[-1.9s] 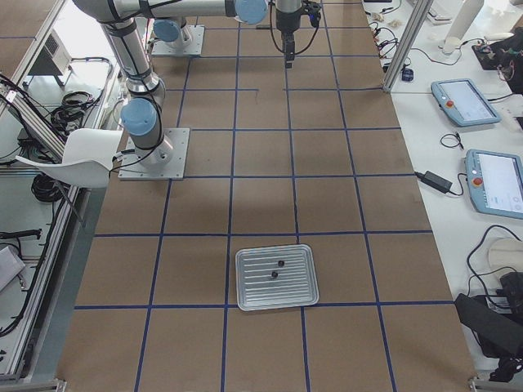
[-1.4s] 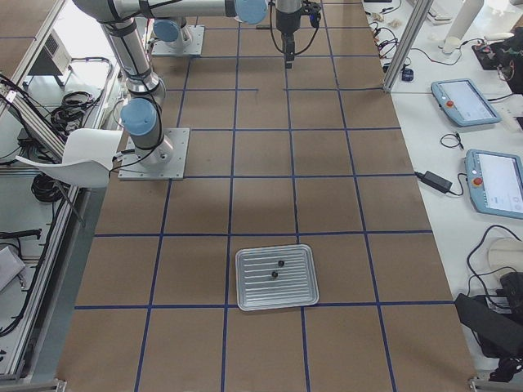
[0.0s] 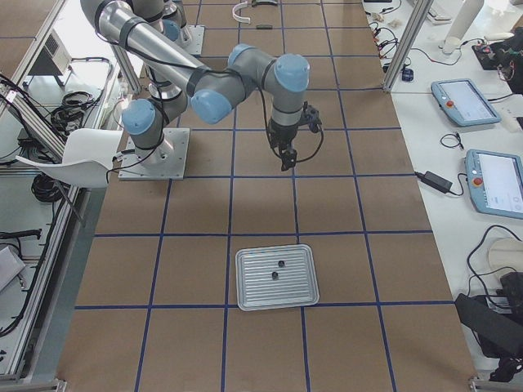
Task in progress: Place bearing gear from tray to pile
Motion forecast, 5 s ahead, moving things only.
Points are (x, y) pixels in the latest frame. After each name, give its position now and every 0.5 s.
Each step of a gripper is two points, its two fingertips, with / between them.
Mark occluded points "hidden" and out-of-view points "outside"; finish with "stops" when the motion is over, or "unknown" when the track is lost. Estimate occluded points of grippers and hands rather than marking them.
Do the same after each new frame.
robot's right gripper: (275, 148)/(285, 169) (273, 222)/(283, 247) (285, 260)/(288, 287) (283, 260)/(283, 286) (278, 253)/(291, 276) (276, 245)/(294, 264) (269, 233)/(288, 250) (275, 243)/(296, 257) (274, 252)/(296, 263) (276, 258)/(292, 265) (280, 261)/(287, 265)

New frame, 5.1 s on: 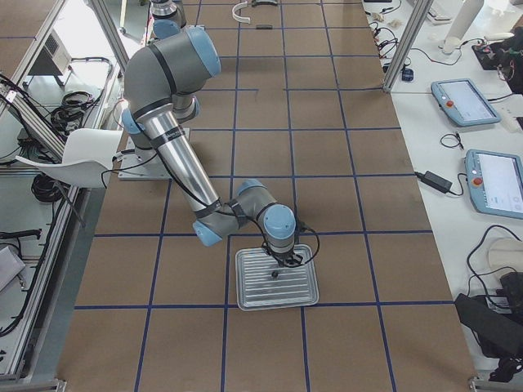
small black bearing gear: (281, 264) (289, 210) (297, 156) (306, 102) (292, 83) hidden hidden hidden hidden hidden hidden
robot's left gripper: outside outside outside outside outside outside outside outside (282, 29)/(285, 38) (277, 68)/(279, 79) (277, 84)/(279, 95)
robot's right gripper: (280, 261)/(287, 265) (288, 240)/(294, 243) (310, 161)/(315, 165) (304, 98)/(307, 101) (287, 79)/(289, 83) (280, 80)/(283, 87) (296, 75)/(304, 89) (309, 110)/(319, 126) (297, 181)/(310, 201) (278, 246)/(296, 267) (273, 264)/(291, 281)

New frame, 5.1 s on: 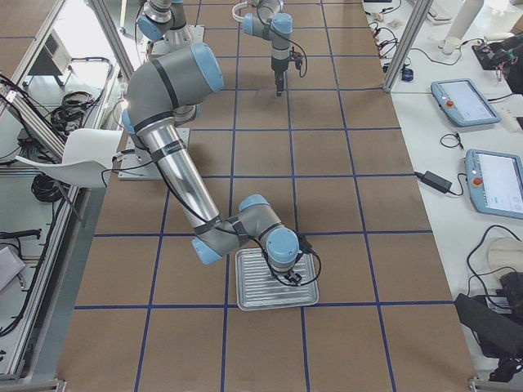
small black bearing gear: (275, 274) (275, 274) (276, 270) (291, 224) (305, 179) (318, 135) (305, 116) (293, 97) (284, 85) stops
robot's left gripper: (278, 84)/(280, 95) (279, 84)/(281, 95) (280, 89)/(280, 93) (285, 67)/(285, 71) (282, 24)/(281, 27) (272, 1)/(271, 4) (267, 8)/(266, 10) (267, 12)/(266, 15) (277, 5)/(275, 11) (283, 22)/(282, 29) (281, 48)/(283, 57)
robot's right gripper: (273, 266)/(291, 282) (273, 270)/(288, 283) (274, 274)/(283, 281) (277, 267)/(282, 272) (306, 192)/(311, 196) (311, 118)/(314, 123) (288, 83)/(289, 87) (285, 82)/(286, 86) (290, 70)/(294, 83) (291, 54)/(295, 68) (283, 47)/(284, 62)

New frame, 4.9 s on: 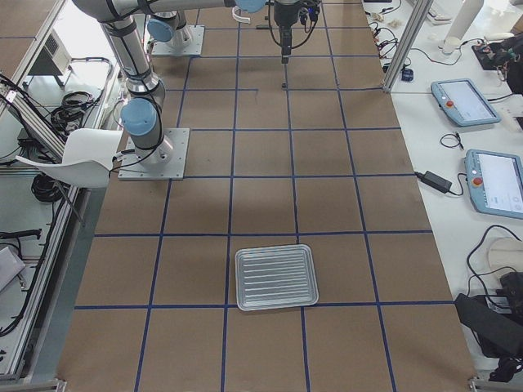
small black bearing gear: (284, 85) (284, 85) (284, 84) (286, 78) (287, 71) (288, 67) hidden hidden hidden hidden hidden
robot's left gripper: (282, 44)/(283, 52) (282, 67)/(284, 76) (286, 75)/(289, 85) (284, 81)/(286, 88) (285, 80)/(285, 83) (290, 44)/(290, 47) (282, 16)/(282, 18) (269, 3)/(269, 4) (261, 11)/(261, 12) (261, 13)/(261, 14) (263, 15)/(263, 16)

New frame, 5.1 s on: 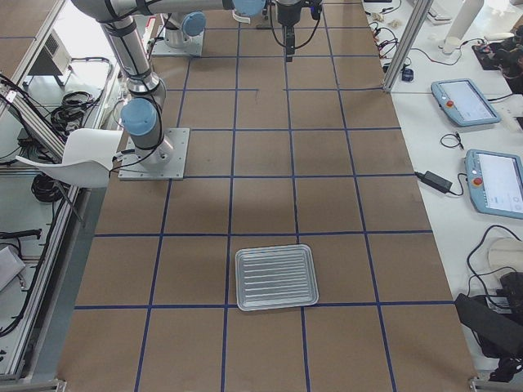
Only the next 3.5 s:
robot's left gripper: (263, 15)/(263, 16) (266, 11)/(264, 15) (276, 9)/(274, 14) outside/(285, 6) outside/(284, 2) outside stops

